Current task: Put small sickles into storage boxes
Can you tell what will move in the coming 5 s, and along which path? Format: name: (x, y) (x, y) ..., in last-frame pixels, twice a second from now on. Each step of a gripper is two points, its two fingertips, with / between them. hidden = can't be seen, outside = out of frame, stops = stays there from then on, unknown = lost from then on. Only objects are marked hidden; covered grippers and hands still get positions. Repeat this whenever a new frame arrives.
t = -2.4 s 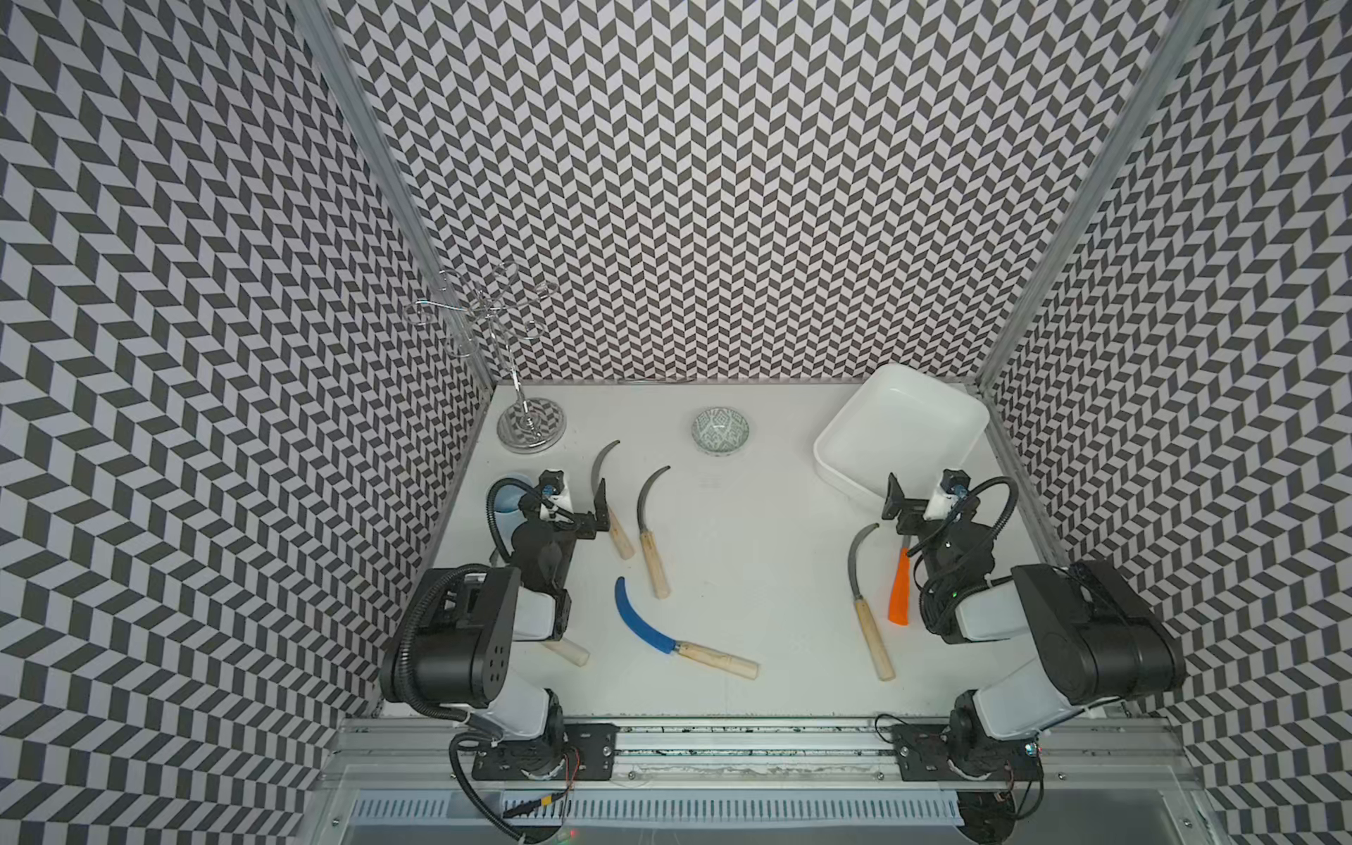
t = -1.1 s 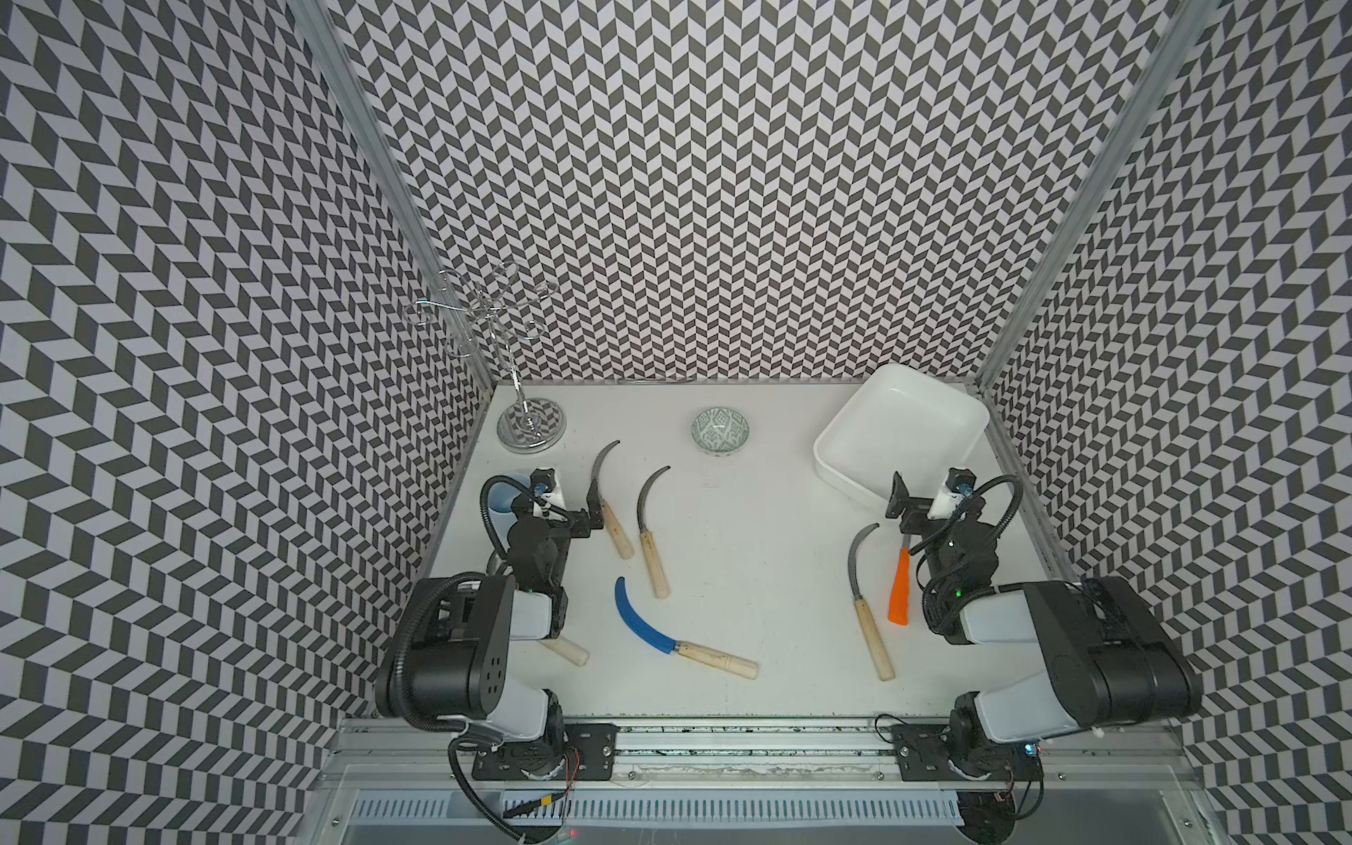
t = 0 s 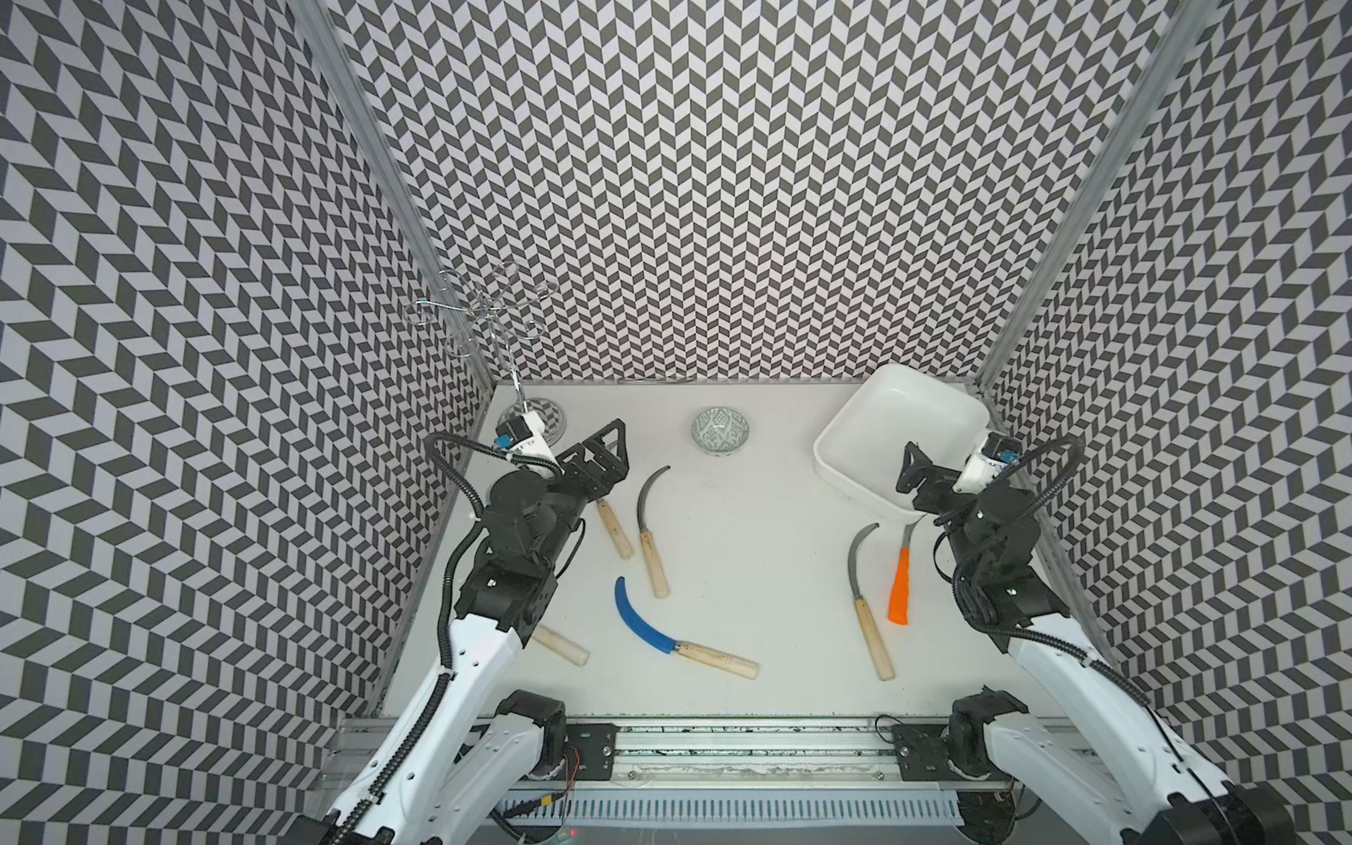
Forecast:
small green patterned bowl: (720, 429) (720, 429) (720, 429) (720, 429) (720, 429) (718, 429) (712, 428) (706, 427) (705, 425) (705, 423) (694, 424)
robot's left gripper: (581, 444)/(619, 422) (595, 458)/(633, 448) (622, 489)/(661, 488) (628, 490)/(669, 491) stops
robot's right gripper: (905, 444)/(961, 458) (768, 427)/(812, 424) (727, 428)/(755, 432) (743, 409)/(766, 414) (751, 406)/(777, 408) (739, 417)/(766, 416) (704, 421)/(728, 423) (717, 443)/(742, 445) (701, 438)/(725, 440) (680, 403)/(703, 406) (667, 413)/(685, 418)

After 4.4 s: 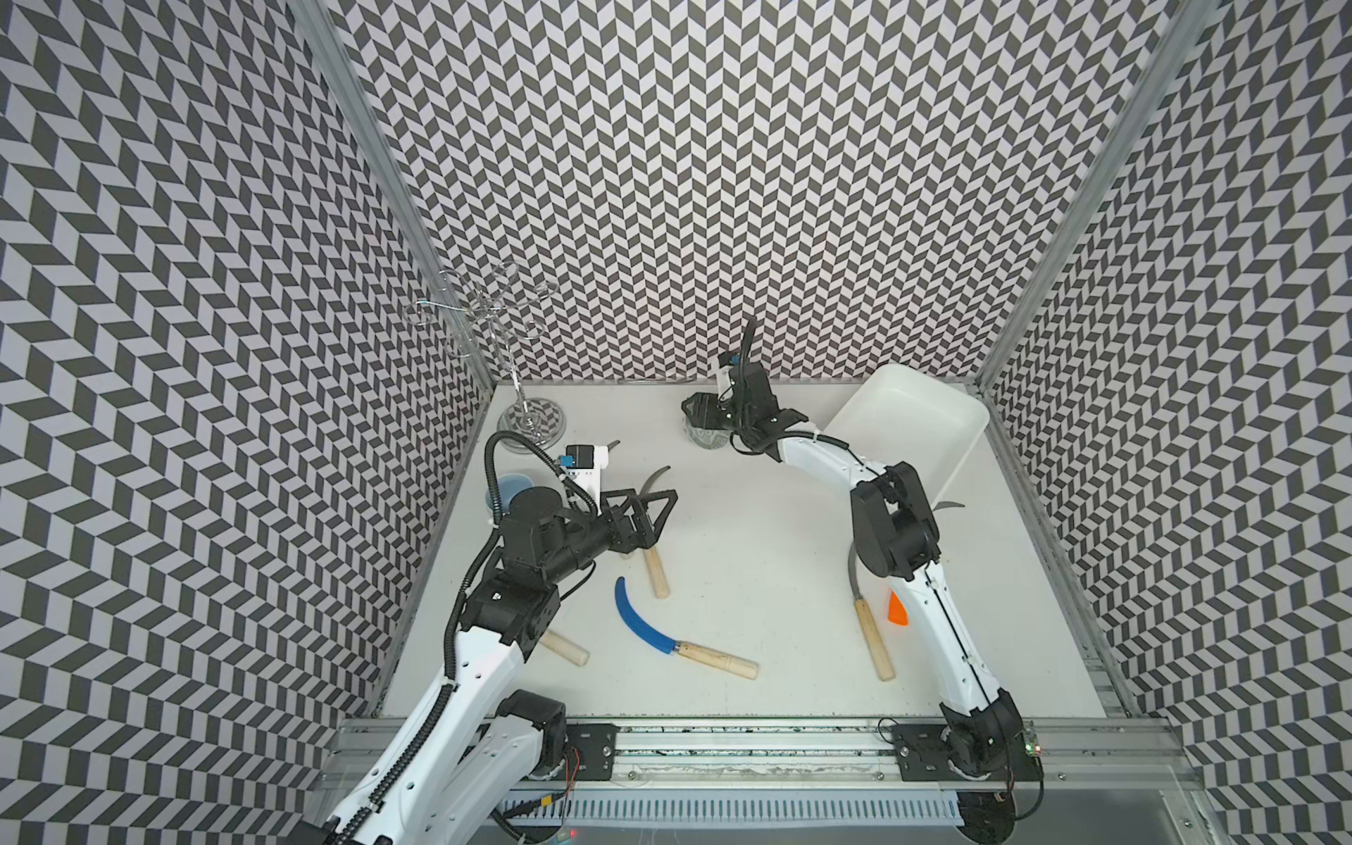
small green patterned bowl: (708, 423) (696, 424) (684, 425) (687, 422) (690, 419) (691, 418) (688, 418) (660, 421) (642, 423) stops
robot's right gripper: (682, 403)/(706, 405) (670, 414)/(689, 419) (652, 417)/(668, 422) (638, 411)/(657, 415) (678, 372)/(706, 373) (733, 390)/(780, 385) (727, 416)/(770, 413) (688, 420)/(728, 419) (735, 388)/(779, 389) (843, 362)/(887, 376) (828, 402)/(856, 413)

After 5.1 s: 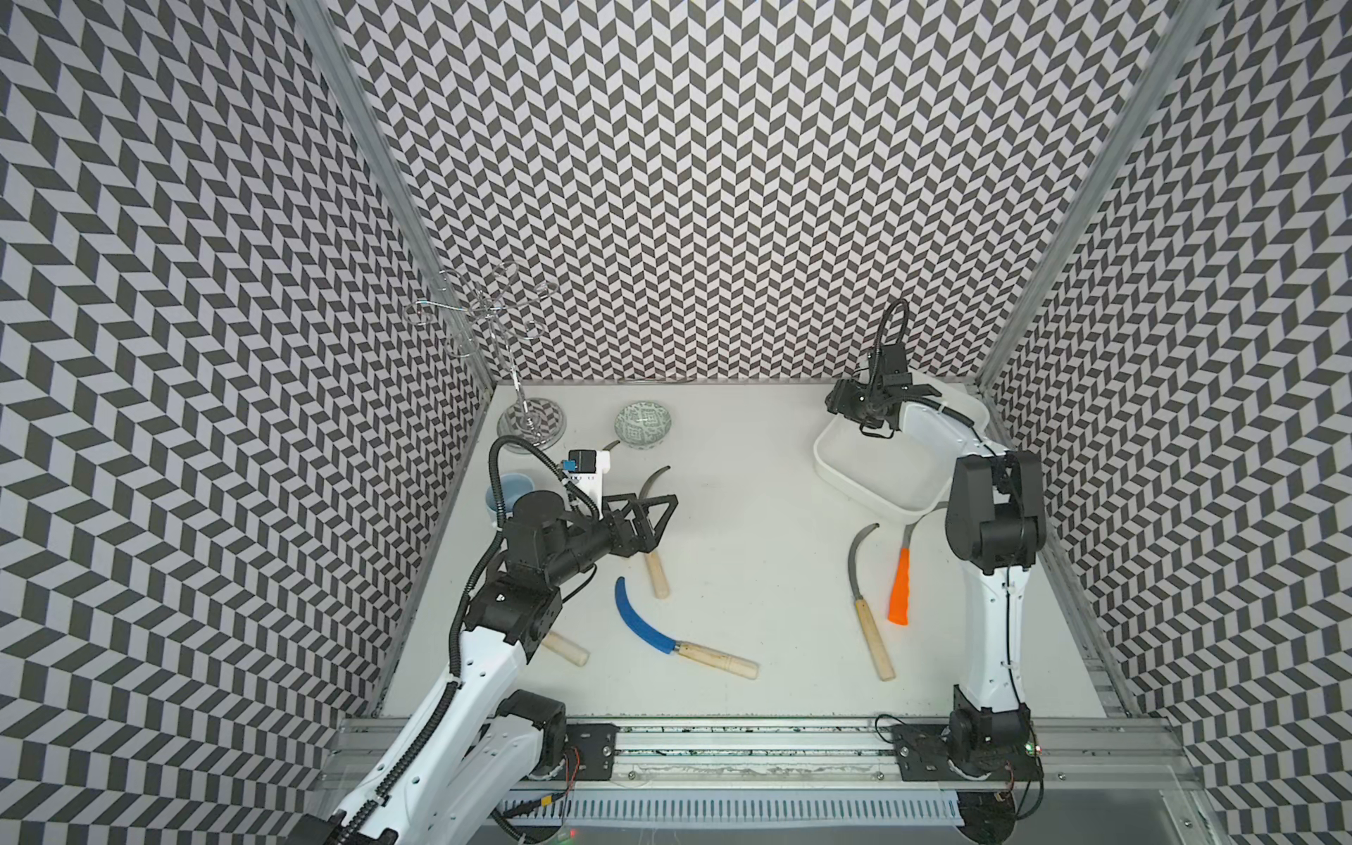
white storage box: (900, 442) (890, 430) (881, 418) (851, 435) (818, 463) (781, 484) (760, 507) stops
robot's left gripper: (638, 497)/(676, 500) (638, 497)/(676, 500) (637, 497)/(675, 500) (636, 496)/(673, 498) (633, 494)/(670, 496) (628, 493)/(665, 496) (624, 494)/(661, 496) (623, 497)/(661, 496) (614, 502)/(655, 491) (603, 536)/(645, 516) (592, 540)/(635, 517)
robot's right gripper: (826, 398)/(850, 409) (819, 410)/(827, 414) (816, 418)/(821, 420) (786, 442)/(790, 443) (751, 470)/(755, 471) (701, 499)/(705, 500) (692, 526)/(698, 527) (687, 495)/(735, 501) (731, 579)/(779, 562) (719, 664)/(761, 623) (716, 689)/(743, 653)

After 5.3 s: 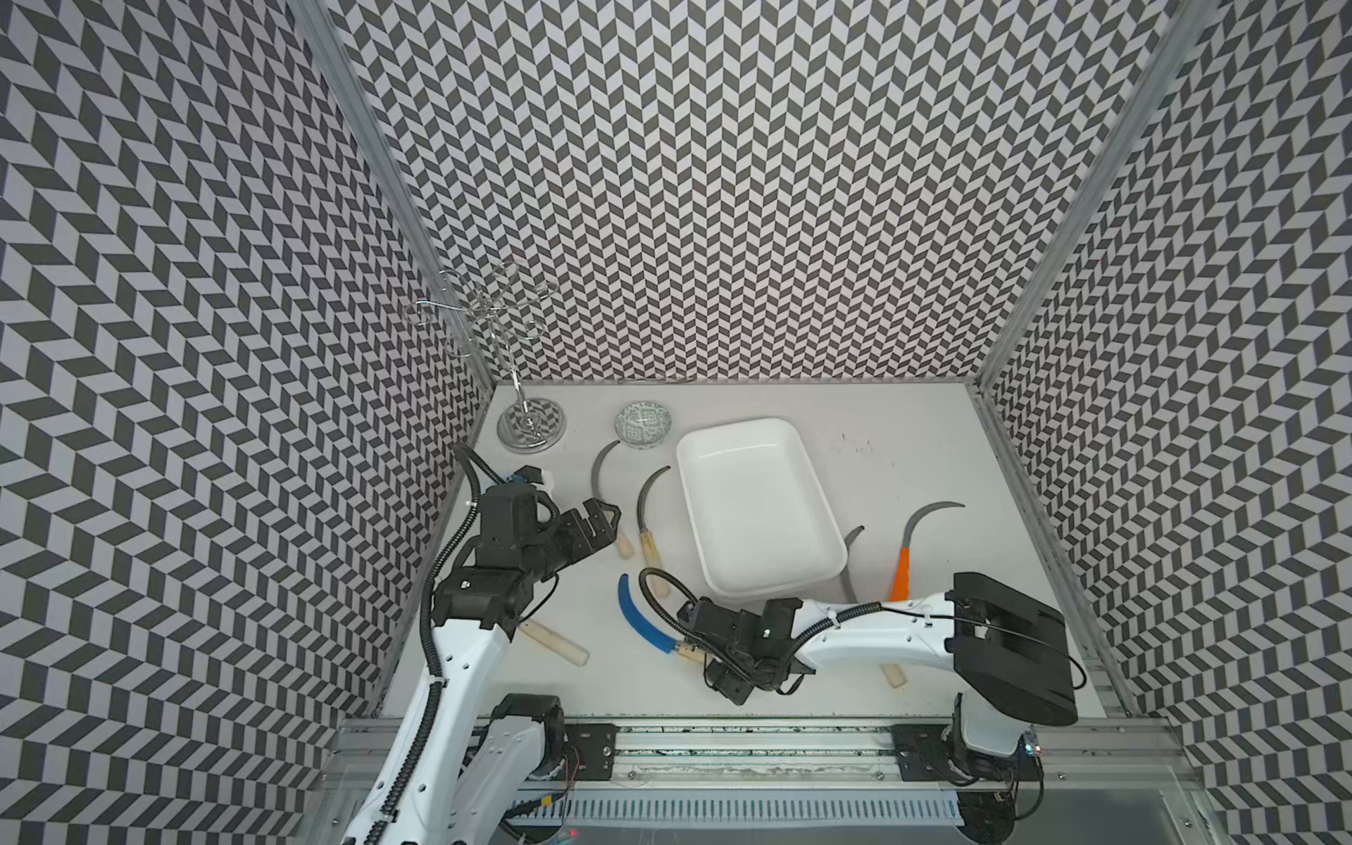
blue-bladed sickle with wooden handle: (680, 638) (684, 633) (681, 627) (673, 576) (743, 476) (760, 483) (764, 496) stops
robot's right gripper: (716, 685)/(734, 660) (714, 672)/(722, 661) (715, 672)/(722, 660) (696, 625)/(705, 613) (760, 499)/(771, 494) (764, 526)/(775, 521) stops

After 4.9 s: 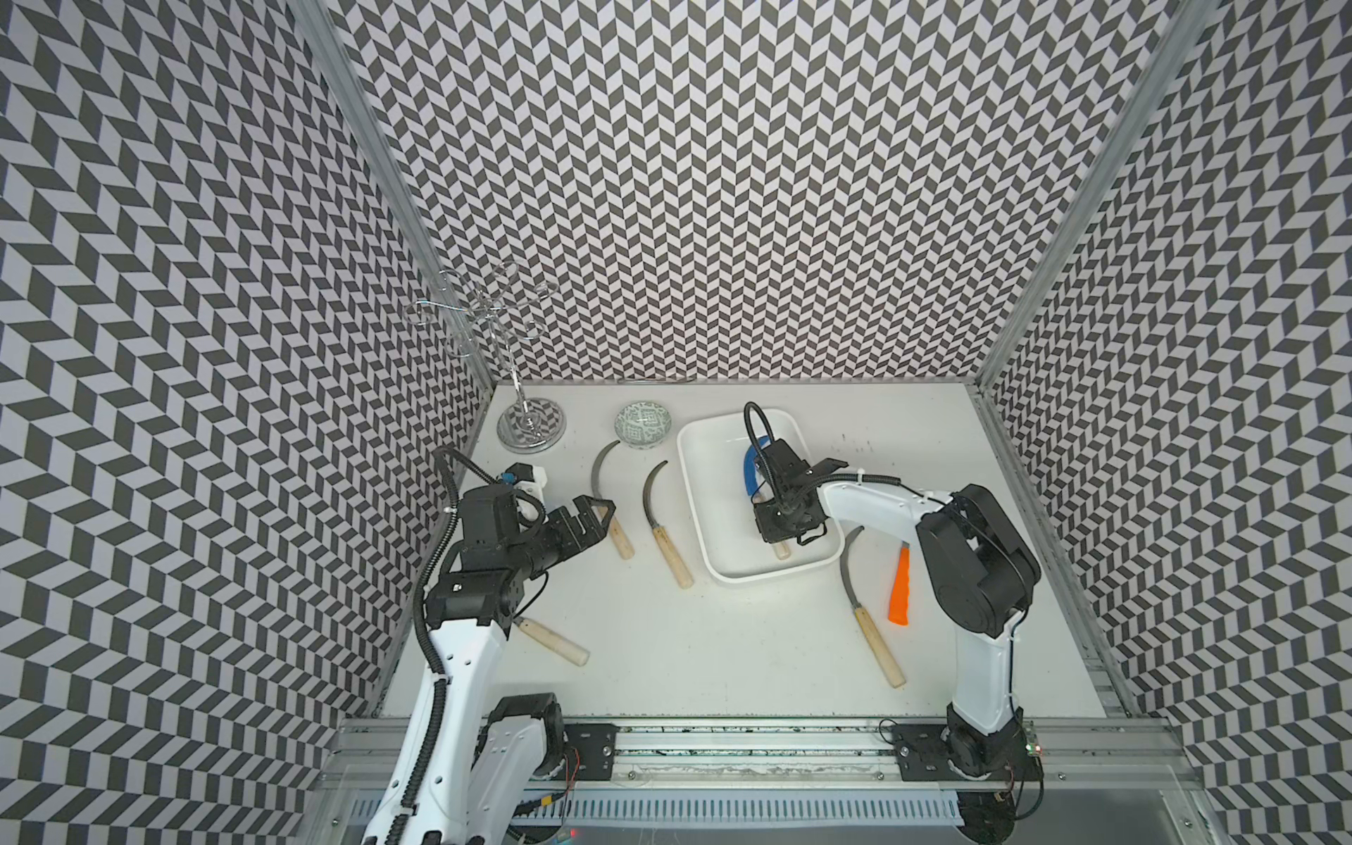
robot's left gripper: (574, 529)/(613, 506) (574, 529)/(614, 506) (574, 529)/(614, 506) (574, 529)/(614, 506) (577, 526)/(617, 507) (595, 529)/(635, 509) (617, 546)/(660, 522) (634, 562)/(680, 538) (639, 565)/(683, 542) (650, 562)/(684, 543) (656, 565)/(681, 550)
robot's right gripper: (766, 532)/(776, 529) (766, 532)/(779, 528) (762, 533)/(790, 526) (749, 518)/(796, 507) (744, 488)/(793, 478) (769, 483)/(820, 472) (787, 492)/(839, 480) (791, 501)/(843, 487) stops

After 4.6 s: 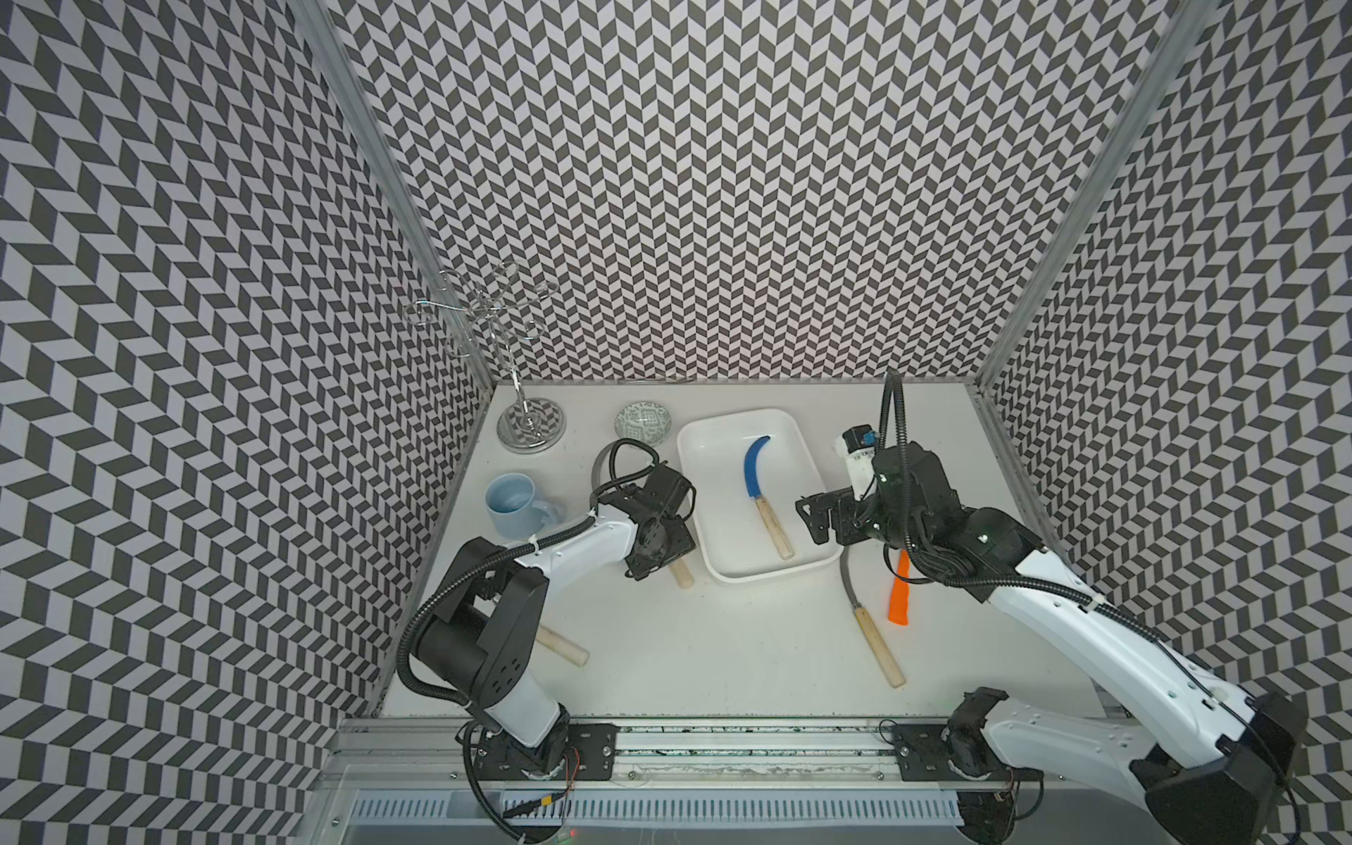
grey sickle with pale wooden handle: (663, 528) (663, 529) (663, 530) (662, 532) (661, 532) (661, 532) (660, 532) (657, 530) (657, 521) (669, 503) (682, 488)
robot's left gripper: (650, 564)/(683, 545) (658, 562)/(682, 548) (659, 563)/(679, 552) (650, 566)/(670, 557) (652, 564)/(667, 559) (653, 563)/(666, 559) (652, 563)/(665, 558) (647, 559)/(660, 554) (646, 555)/(659, 550) (661, 531)/(674, 526) (671, 518)/(684, 513)

